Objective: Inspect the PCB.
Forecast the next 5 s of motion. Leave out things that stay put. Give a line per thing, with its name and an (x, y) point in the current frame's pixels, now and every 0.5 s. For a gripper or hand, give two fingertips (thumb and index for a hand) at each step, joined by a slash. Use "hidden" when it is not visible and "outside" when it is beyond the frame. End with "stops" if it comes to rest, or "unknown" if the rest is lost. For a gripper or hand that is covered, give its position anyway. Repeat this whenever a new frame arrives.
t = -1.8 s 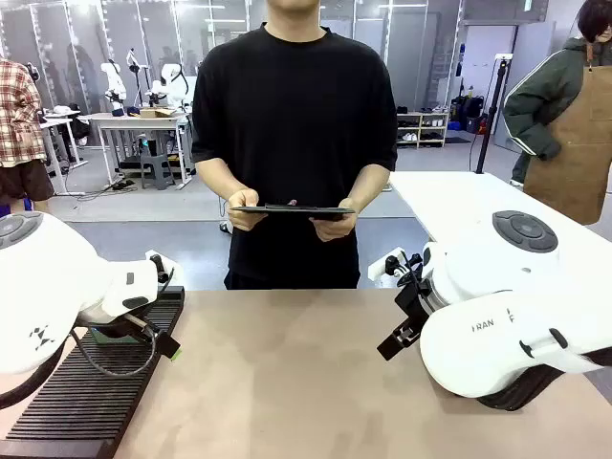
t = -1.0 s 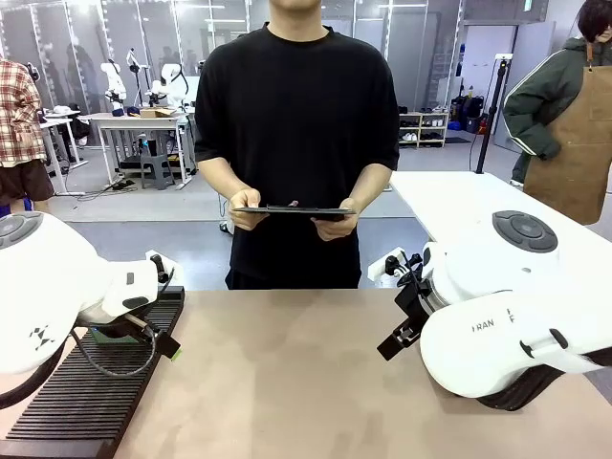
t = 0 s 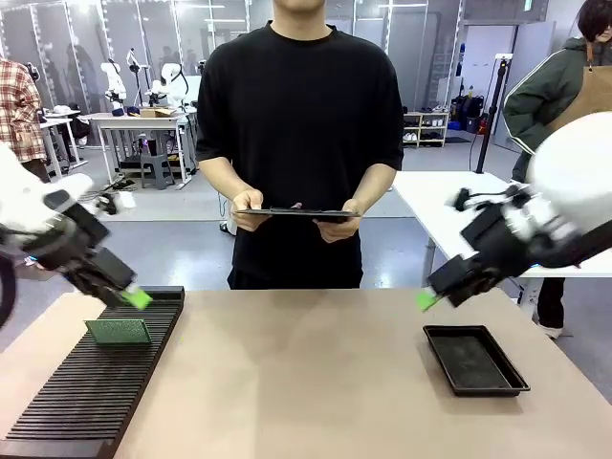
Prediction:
robot's left gripper: (149, 307)/(126, 307) (26, 260)/(9, 278) outside outside outside outside (23, 234)/(11, 235) (78, 265)/(81, 233) (67, 271)/(80, 235) (65, 287)/(78, 251) (71, 329)/(89, 292)
robot's right gripper: (448, 306)/(417, 309) (558, 278)/(537, 260) outside stops

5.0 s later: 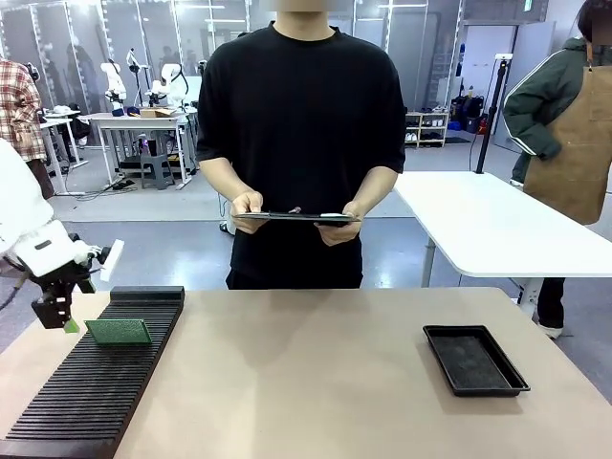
green circuit board: (119, 332) (119, 332) (119, 332) (119, 332) (119, 331) (117, 313) (120, 296) (130, 286) (140, 277) (157, 273) (177, 266)
clipboard with white paper: (296, 217) (297, 217) (299, 216) (295, 216) (297, 210) (295, 205) (290, 205) (284, 206) (279, 207) (283, 211) (287, 217)
pink pen: (295, 210) (296, 210) (298, 209) (294, 210) (296, 204) (295, 198) (290, 198) (284, 199) (279, 199) (283, 204) (286, 210)
hand on the left: (255, 210)/(269, 221) (256, 210)/(269, 221) (257, 209)/(272, 219) (253, 210)/(267, 220) (253, 205)/(269, 217) (251, 200)/(268, 213) (247, 199)/(264, 213) (243, 200)/(260, 214) (240, 201)/(255, 215) (242, 205)/(257, 217) (245, 211)/(257, 221)
hand on the right: (344, 213)/(315, 225) (344, 213)/(315, 225) (345, 213)/(316, 224) (343, 213)/(313, 223) (345, 207)/(312, 220) (332, 203)/(305, 216) (322, 202)/(299, 215) (321, 203)/(295, 216) (320, 204)/(291, 217) (319, 207)/(295, 218) (318, 212)/(303, 223)
robot's left gripper: (71, 329)/(89, 292) (87, 340)/(103, 305) (94, 343)/(108, 315) (94, 347)/(108, 321) (98, 342)/(103, 333) (98, 325)/(98, 324) (105, 297)/(106, 296) (133, 297)/(132, 297) (130, 299)/(130, 298) (153, 294)/(153, 294) (177, 280)/(177, 281)

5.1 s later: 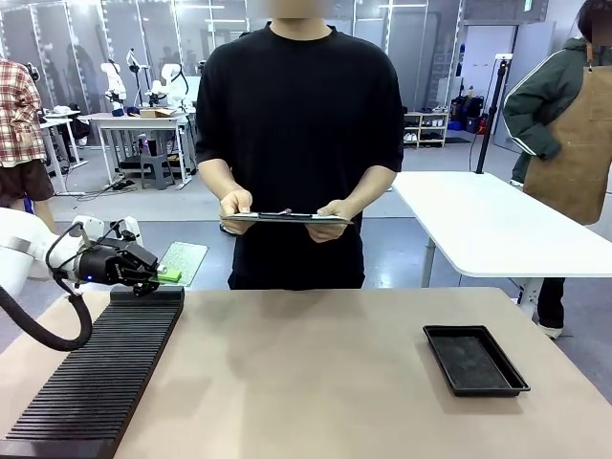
green circuit board: (181, 264) (183, 264) (183, 264) (183, 264) (183, 264) (183, 264) (183, 264) (183, 264) (187, 258) (226, 227) (296, 160)
clipboard with white paper: (287, 218) (292, 218) (302, 216) (308, 217) (307, 217) (301, 217) (306, 220) (317, 220) (325, 225) (333, 226) (327, 220)
pink pen: (286, 211) (291, 211) (300, 213) (306, 216) (305, 216) (299, 215) (305, 218) (317, 219) (323, 227) (330, 227) (324, 221)
hand on the left: (245, 211)/(256, 222) (249, 210)/(259, 222) (255, 206)/(265, 224) (248, 215)/(257, 229) (202, 233)/(229, 241) (175, 241)/(214, 249) (180, 251)/(199, 251) (180, 251)/(199, 251) (186, 246)/(205, 249) (231, 214)/(237, 220) (278, 155)/(283, 163)
hand on the right: (318, 212)/(305, 225) (322, 212)/(310, 226) (334, 209)/(327, 227) (341, 206)/(340, 228) (335, 204)/(338, 227) (326, 201)/(329, 227) (324, 201)/(327, 224) (334, 201)/(336, 222) (346, 208)/(346, 227) (357, 211)/(357, 228) (355, 208)/(356, 227)
robot's left gripper: (180, 278)/(180, 279) (184, 276)/(184, 277) (183, 277)/(184, 278) (183, 277)/(184, 278) (183, 277)/(184, 278) (183, 277)/(184, 278) (183, 277)/(184, 278) (183, 277)/(184, 277) (180, 268)/(183, 285) (173, 260)/(179, 291) (170, 264)/(175, 294)

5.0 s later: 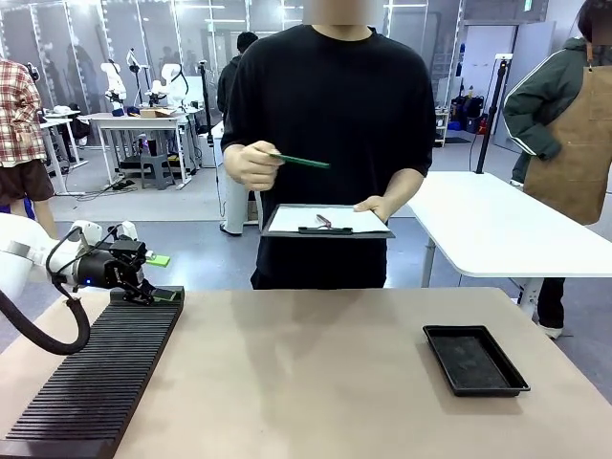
green circuit board: (296, 160) (324, 163) (333, 155) (330, 157) (328, 171) (335, 174) (352, 174) (392, 171) (388, 152) (378, 175) (361, 206)
clipboard with white paper: (327, 220) (327, 219) (323, 220) (321, 222) (321, 224) (326, 223) (335, 221) (354, 219) (360, 218) (349, 223) (336, 229)
pink pen: (324, 221) (324, 218) (320, 220) (318, 223) (318, 224) (323, 224) (332, 222) (352, 218) (359, 216) (345, 222) (332, 227)
hand on the left: (278, 155)/(283, 163) (300, 159)/(309, 168) (305, 156)/(317, 167) (303, 158)/(314, 167) (304, 166)/(312, 170) (310, 166)/(318, 171) (327, 167)/(337, 170) (373, 166)/(383, 166) (370, 151)/(376, 162) (370, 174)/(362, 183) (357, 200)/(351, 212)
hand on the right: (355, 208)/(356, 227) (353, 205)/(352, 230) (350, 207)/(350, 229) (348, 209)/(350, 228) (348, 209)/(350, 228) (352, 208)/(354, 228) (359, 207)/(360, 228) (373, 204)/(372, 230) (379, 205)/(376, 231) (369, 211)/(365, 236) (359, 215)/(354, 239)
robot's left gripper: (170, 264)/(175, 294) (172, 264)/(177, 294) (172, 264)/(177, 294) (128, 226)/(126, 258) (45, 209)/(38, 244) outside outside stops

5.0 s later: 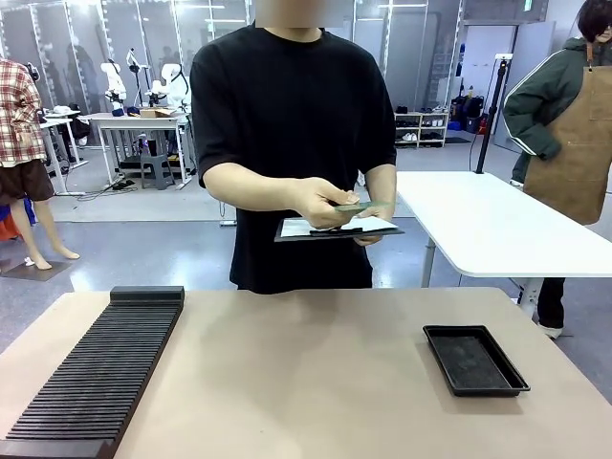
green circuit board: (361, 206) (372, 209) (382, 213) (384, 213) (383, 213) (379, 215) (376, 218) stops
clipboard with white paper: (336, 229) (344, 229) (353, 229) (354, 229) (352, 229) (349, 229) stops
pink pen: (332, 227) (341, 228) (350, 229) (351, 229) (349, 230) (346, 230) stops
hand on the left: (357, 200)/(351, 212) (366, 202)/(359, 216) (375, 205)/(367, 220) (377, 204)/(368, 220) (375, 204)/(366, 221) (371, 206)/(361, 223) (366, 208)/(357, 225) stops
hand on the right: (359, 215)/(354, 239) (370, 217)/(364, 241) (381, 219)/(374, 243) (383, 218)/(375, 243) (382, 217)/(374, 242) (379, 216)/(372, 240) (376, 214)/(370, 238) (374, 214)/(369, 239) (371, 214)/(368, 239) stops
robot's right gripper: outside (539, 254)/(531, 195) (457, 239)/(446, 179) (407, 246)/(398, 188) (377, 247)/(372, 189) (365, 241)/(363, 200) (360, 228)/(359, 216) (360, 225)/(360, 223) stops

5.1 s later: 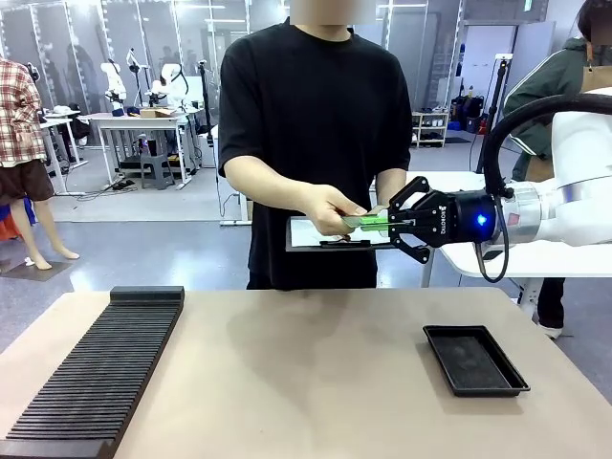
green circuit board: (375, 221) (375, 220) (375, 220) (375, 220) (434, 245) (447, 279) (460, 313) (464, 332) (463, 342) (463, 353) (465, 360)
clipboard with white paper: (345, 232) (344, 237) (342, 242) (363, 239) (346, 230) (321, 227) (296, 224) (298, 224) (315, 222) (332, 219) (339, 221)
pink pen: (342, 233) (341, 239) (338, 246) (357, 242) (341, 232) (327, 214) (312, 196) (311, 188) (322, 185) (334, 182) (330, 187)
hand on the left: (364, 212)/(355, 229) (348, 214)/(341, 235) (326, 219)/(323, 244) (331, 211)/(334, 226) (334, 209)/(329, 220) (325, 199)/(322, 209) (315, 190)/(315, 198) (317, 186)/(318, 195) (327, 183)/(328, 192) (338, 181)/(338, 189) (336, 183)/(333, 193)
hand on the right: (368, 213)/(364, 240) (366, 214)/(364, 242) (363, 214)/(363, 243) (384, 216)/(385, 241) (373, 218)/(380, 236) (351, 214)/(356, 235) (330, 210)/(333, 233) (327, 209)/(330, 233) (342, 207)/(343, 229) (357, 206)/(356, 226) (367, 207)/(368, 229)
robot's right gripper: (360, 225)/(360, 223) (360, 224)/(360, 223) (360, 224)/(360, 223) (362, 225)/(361, 224) (421, 258)/(421, 256) (457, 319)/(456, 318) (468, 344)/(467, 344) (463, 353)/(462, 352) (463, 364)/(457, 361) (480, 368)/(448, 351) (502, 362)/(460, 347)

